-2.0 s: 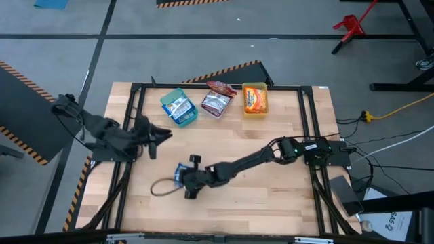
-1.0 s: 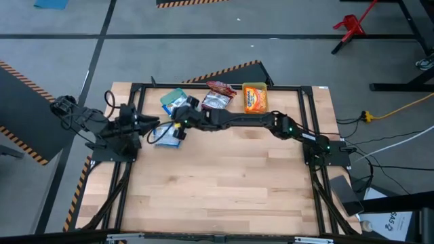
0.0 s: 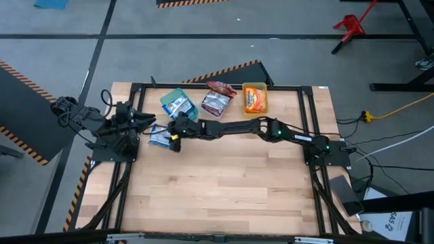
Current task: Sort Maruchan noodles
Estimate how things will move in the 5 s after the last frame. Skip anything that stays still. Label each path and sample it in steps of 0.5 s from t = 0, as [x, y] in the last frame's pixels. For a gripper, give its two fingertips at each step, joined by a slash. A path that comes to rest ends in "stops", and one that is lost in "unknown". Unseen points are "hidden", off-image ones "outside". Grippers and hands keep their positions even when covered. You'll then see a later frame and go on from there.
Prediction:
blue noodle packet: [161, 136] [162, 132] [163, 129] [164, 145] [166, 148] [166, 148] [167, 148] [167, 147] [168, 146] [168, 146] [168, 149]
robot's right gripper: [164, 138]/[167, 126] [168, 139]/[171, 131] [171, 135]/[172, 135] [166, 144]/[166, 144] [168, 153]/[169, 151] [172, 153]/[177, 144] [171, 152]/[176, 143] [174, 150]/[179, 141] [178, 149]/[180, 146] [177, 151]/[177, 151] [173, 144]/[173, 144]

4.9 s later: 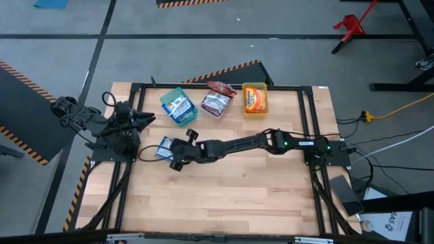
blue noodle packet: [168, 149] [169, 149] [168, 148] [168, 147] [166, 145] [165, 139] [165, 129] stops
robot's right gripper: [174, 146]/[174, 146] [163, 151]/[166, 145] [166, 152]/[171, 142] [171, 148]/[171, 146] [170, 147]/[170, 147] [165, 140]/[165, 140] [170, 112]/[170, 112] [168, 131]/[170, 126] [168, 135]/[173, 125] stops

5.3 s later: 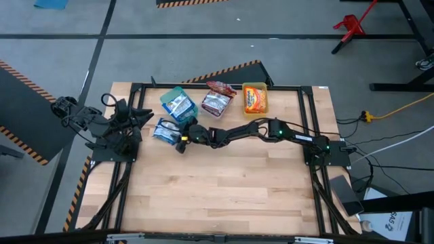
blue noodle packet: [166, 131] [168, 146] [169, 160] [170, 167] [170, 168] [171, 169] [171, 163] [170, 156] [171, 147] [172, 142] [171, 142]
robot's right gripper: [172, 135]/[176, 127] [174, 138]/[175, 137] [172, 158]/[172, 158] [177, 170]/[177, 169] [169, 174]/[172, 162] [172, 174]/[174, 164] [175, 168]/[175, 167] [172, 159]/[172, 159] [174, 123]/[174, 123] [168, 140]/[170, 136] [170, 148]/[176, 138]

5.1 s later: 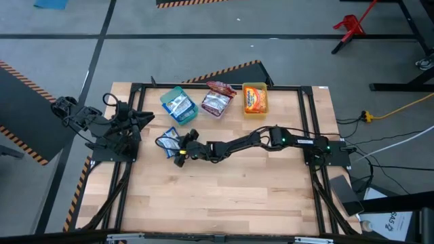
blue noodle packet: [171, 142] [170, 141] [171, 151] [178, 164] [178, 164] [179, 164] [180, 165] [187, 168] [191, 171] [192, 170] [191, 166]
robot's left gripper: [153, 113]/[155, 116] [153, 114]/[155, 116] [153, 114]/[155, 116] [156, 119]/[157, 122] [166, 139]/[167, 142] [168, 150]/[170, 152] [170, 156]/[172, 158] [178, 160]/[180, 162] [184, 163]/[186, 165] [187, 160]/[188, 162] [188, 160]/[190, 162]
robot's right gripper: [170, 148]/[177, 138] [176, 145]/[177, 144] [175, 152]/[175, 152] [183, 164]/[183, 164] [187, 171]/[188, 168] [181, 178]/[186, 166] [180, 172]/[186, 160] [184, 171]/[189, 159] [188, 170]/[193, 160] [191, 164]/[192, 164] [191, 163]/[191, 163]

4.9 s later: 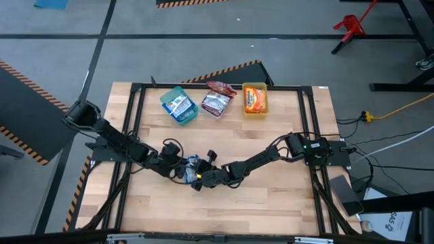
blue noodle packet: [192, 170] [186, 149] [179, 128] [176, 114] [178, 110] [180, 106] stops
robot's left gripper: [188, 160]/[189, 162] [187, 152]/[189, 154] [173, 127]/[175, 128] [162, 113]/[164, 114] [162, 111]/[163, 113] [161, 111]/[163, 113] [162, 112]/[163, 113] [157, 114]/[157, 117] [143, 113]/[142, 116] [161, 127]/[161, 130] [171, 141]/[170, 144]
robot's right gripper: [192, 163]/[192, 163] [191, 156]/[191, 156] [180, 133]/[180, 133] [177, 103]/[177, 103] [178, 100]/[178, 100] [179, 101]/[179, 101] [175, 96]/[178, 90] [197, 90]/[197, 81] [251, 96]/[252, 86] [264, 114]/[266, 108] [268, 120]/[270, 115]

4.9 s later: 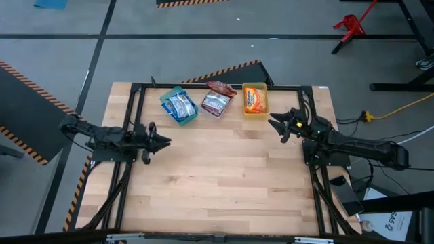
robot's right gripper: [268, 120]/[270, 115] [269, 118]/[271, 112] [266, 125]/[268, 120] [266, 129]/[269, 123] stops

